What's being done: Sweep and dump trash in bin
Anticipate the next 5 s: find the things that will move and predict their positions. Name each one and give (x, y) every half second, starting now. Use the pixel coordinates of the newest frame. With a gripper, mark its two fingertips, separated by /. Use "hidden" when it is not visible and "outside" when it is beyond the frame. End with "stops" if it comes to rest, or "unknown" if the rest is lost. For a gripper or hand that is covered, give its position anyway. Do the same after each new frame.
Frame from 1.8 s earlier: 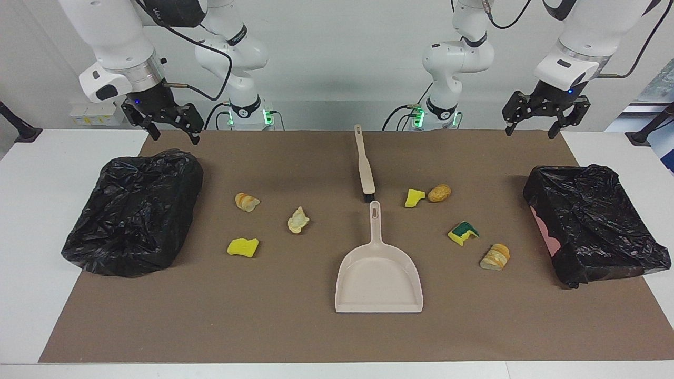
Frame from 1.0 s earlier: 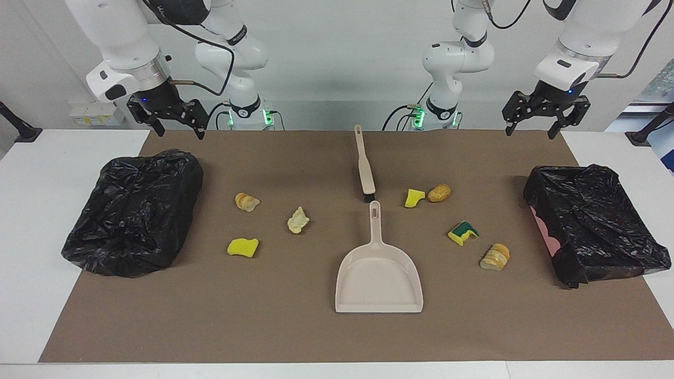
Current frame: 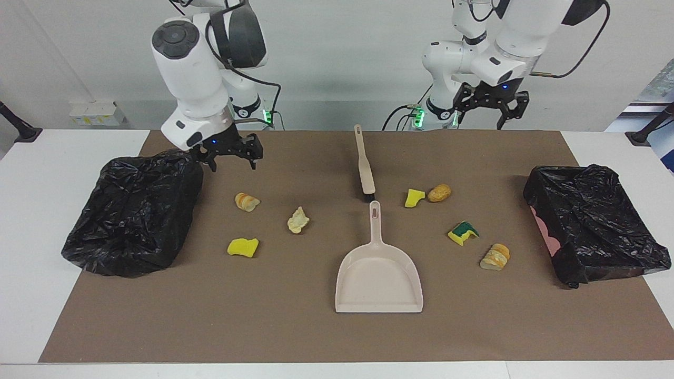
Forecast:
beige dustpan: (378, 274) (378, 274) (378, 274) (378, 274) (378, 274) (371, 275) (361, 281) (362, 268) (361, 245) (356, 223) (356, 202)
beige hand brush: (365, 167) (365, 167) (365, 167) hidden hidden hidden (415, 165) (446, 184) (490, 213) (518, 235) (504, 233)
robot's left gripper: (458, 121)/(494, 126) (391, 126)/(421, 128) (362, 130)/(388, 132) (348, 141)/(372, 143) (355, 145)/(364, 145) (360, 141)/(367, 141) (392, 134)/(400, 134) (433, 155)/(441, 153) (487, 182)/(495, 181) (508, 206)/(517, 206) (500, 204)/(508, 205)
robot's right gripper: (217, 170)/(254, 168) (276, 196)/(310, 195) (316, 205)/(348, 205) (350, 221)/(381, 224) (365, 223)/(384, 224) (366, 224)/(380, 226) (361, 230)/(372, 232) (352, 215)/(364, 215) (334, 191)/(344, 186) (313, 197)/(319, 189) (312, 188)/(314, 179)

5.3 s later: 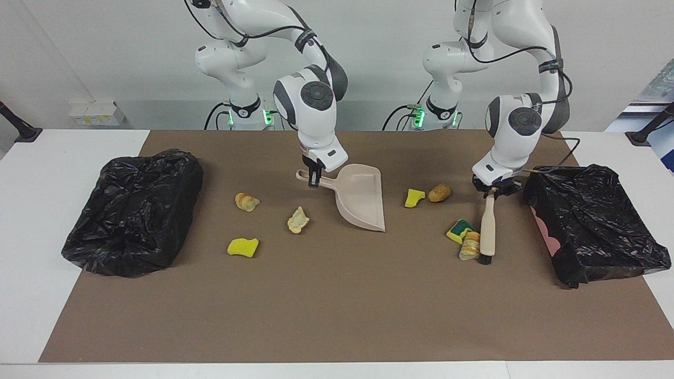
beige hand brush: (488, 224) (450, 214) (406, 196) (390, 185) (408, 180) (449, 180) (450, 178) (429, 174) (399, 174) (375, 176) (380, 181)
small yellow sponge piece: (414, 197) (414, 197) (397, 181) (390, 174) (389, 173) (389, 173) (388, 172) (388, 172) (377, 173) (359, 175) (363, 182)
brown oval bread roll: (439, 193) (439, 193) (439, 193) (439, 193) (439, 193) (439, 193) (433, 194) (421, 195) (393, 199) (369, 206) (367, 213)
green and yellow sponge piece: (460, 231) (424, 216) (385, 193) (372, 187) (369, 185) (370, 185) (368, 183) (366, 180) (360, 180) (350, 181) (349, 187)
large striped croissant piece: (470, 246) (430, 233) (391, 219) (363, 198) (353, 191) (354, 191) (353, 189) (351, 187) (352, 191) (350, 198) (349, 204)
robot's left gripper: (485, 197)/(493, 198) (450, 186)/(457, 188) (408, 171)/(415, 173) (383, 157)/(390, 158) (388, 151)/(395, 151) (432, 156)/(439, 154) (438, 155)/(445, 152) (409, 149)/(416, 146) (376, 147)/(383, 145) (361, 148)/(368, 148) (363, 154)/(370, 153)

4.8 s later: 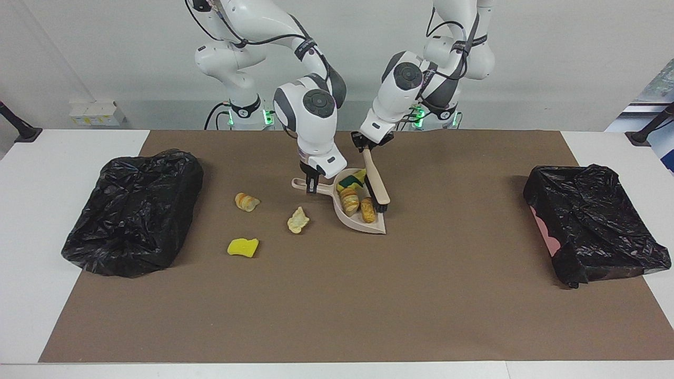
beige dustpan: (355, 200) (352, 207) (340, 209) (304, 213) (258, 208) (201, 198) (135, 186) (88, 175) (74, 164) (80, 163) (126, 177)
beige hand brush: (375, 179) (387, 184) (395, 181) (385, 164) (380, 161) stops
small yellow sponge piece: (359, 177) (368, 189) (358, 190) (326, 192) (284, 187) (231, 179) (170, 171) (133, 171) (139, 180) (144, 168) (144, 168)
brown oval bread roll: (368, 211) (366, 218) (356, 220) (321, 223) (275, 219) (217, 210) (151, 199) (114, 195) (132, 201) (127, 201) hidden
green and yellow sponge piece: (349, 184) (349, 191) (336, 194) (302, 195) (258, 189) (204, 180) (141, 169) (108, 163) (124, 168) (134, 182) (134, 182)
large striped croissant piece: (350, 201) (348, 207) (335, 210) (299, 213) (254, 210) (197, 200) (133, 187) (99, 182) (117, 191) (112, 195) hidden
robot's left gripper: (360, 151)/(367, 150) (368, 157)/(375, 156) (378, 156)/(385, 155) (373, 138)/(379, 138) (370, 137)/(377, 136) (364, 139)/(380, 138) (370, 157)/(397, 159) (415, 150)/(448, 156) (473, 121)/(512, 126) (486, 125)/(526, 131) (502, 124)/(542, 130)
robot's right gripper: (311, 195)/(311, 186) (309, 198)/(310, 190) (293, 203)/(294, 194) (254, 205)/(257, 195) (205, 204)/(208, 193) (139, 190)/(144, 179) (67, 171)/(74, 162) (14, 148)/(22, 138) (3, 136)/(10, 126) outside/(2, 113) (55, 151)/(63, 141)

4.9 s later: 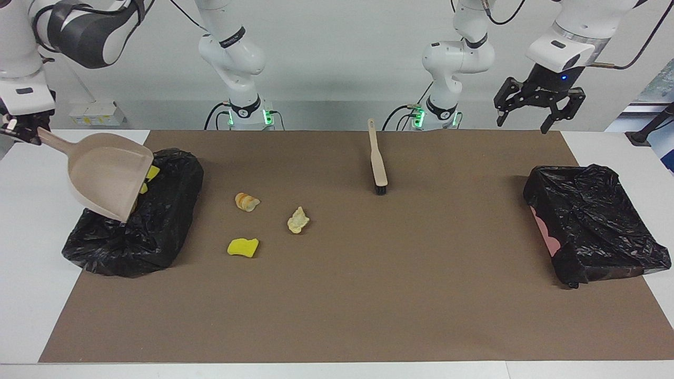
beige dustpan: (106, 173) (186, 190) (248, 212) (305, 237) (352, 246) (375, 255) (380, 258) stops
robot's left gripper: (501, 124)/(542, 130) (506, 124)/(547, 130) (507, 124)/(548, 130) (507, 124)/(548, 130) (507, 124)/(548, 130) (507, 124)/(548, 130) (507, 124)/(548, 130) (504, 122)/(544, 128) (464, 141)/(502, 148) (397, 174)/(430, 181) (358, 201)/(387, 206)
robot's right gripper: (35, 143)/(43, 133) (128, 160)/(137, 151) (204, 172)/(214, 165) (273, 193)/(284, 188) (337, 198)/(348, 196) (371, 209)/(382, 208) (349, 209)/(380, 209) (354, 164)/(385, 163) (357, 142)/(384, 141) (363, 142)/(382, 140) (366, 140)/(378, 139)

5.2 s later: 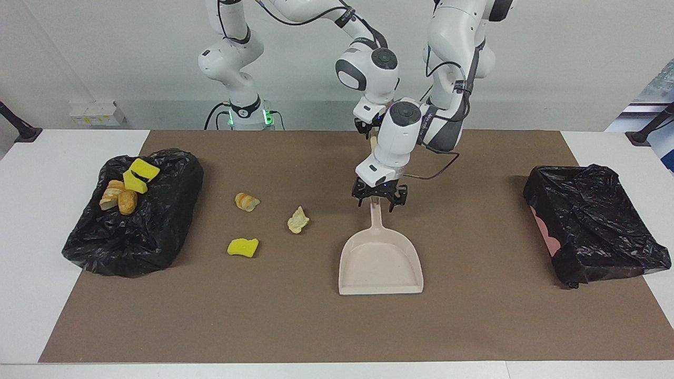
beige dustpan: (380, 258) (379, 258) (374, 260) (383, 256) (379, 246) (373, 236) (372, 229) stops
beige hand brush: (377, 161) (372, 161) (344, 158) (293, 170) (236, 180) (246, 185) (281, 188) (321, 195) (348, 189) (304, 199) (229, 219)
small striped croissant piece: (246, 201) (246, 201) (246, 201) (246, 201) (247, 201) (256, 206) (287, 212) (330, 220) (344, 216) (351, 214) (351, 214)
pale bread chunk: (298, 220) (298, 220) (298, 220) (298, 220) (298, 220) (298, 220) (300, 222) (334, 238) (344, 243) stops
robot's left gripper: (360, 205)/(388, 210) (365, 207)/(384, 210) (374, 210)/(384, 212) (399, 206)/(409, 210) (412, 206)/(420, 212) (413, 204)/(419, 213) stops
robot's right gripper: (367, 138)/(379, 137) (366, 138)/(373, 137) (343, 129)/(350, 130) (300, 139)/(307, 141) (253, 150)/(260, 154) (259, 157)/(265, 160) (290, 158)/(297, 160) (319, 166)/(326, 166) (341, 158)/(348, 155) (297, 166)/(305, 164) (221, 184)/(230, 184)

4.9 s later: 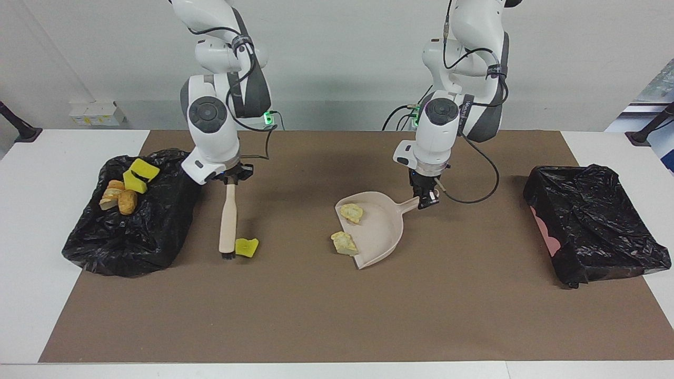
beige dustpan: (373, 225) (373, 225) (373, 225) (373, 225) (373, 225) (385, 224) (397, 222) (420, 219) (478, 207) (539, 198) (584, 196)
beige hand brush: (229, 218) (233, 229) (280, 233) (335, 222) (352, 216) (331, 216) (341, 205) (362, 176) (366, 164) stops
small striped croissant piece: (351, 214) (351, 214) (351, 214) (363, 206) (373, 203) (373, 211) (385, 211) (409, 207) (464, 194) (524, 185) (570, 184)
pale bread chunk: (344, 243) (344, 243) (344, 243) (368, 237) (383, 234) (394, 233) (405, 232) (429, 229) (485, 218) (551, 207) (601, 203)
long yellow sponge piece: (243, 247) (251, 246) (293, 234) (344, 215) (361, 208) (359, 213) (371, 211) (393, 206) (448, 192) (509, 183) (553, 184)
robot's left gripper: (416, 200)/(420, 208) (416, 200)/(420, 208) (416, 200)/(420, 208) (416, 200)/(420, 208) (417, 200)/(422, 208) (430, 203)/(434, 212) (445, 205)/(448, 214) (470, 203)/(474, 212) (524, 190)/(530, 199) (577, 172)/(586, 180) (624, 157)/(635, 164)
robot's right gripper: (228, 183)/(236, 183) (219, 198)/(227, 198) (269, 203)/(277, 202) (329, 194)/(336, 191) (335, 188)/(342, 185) (317, 187)/(324, 184) (330, 174)/(338, 173) (355, 149)/(362, 148) (360, 136)/(366, 136) (356, 135)/(371, 135) (344, 130)/(371, 129)

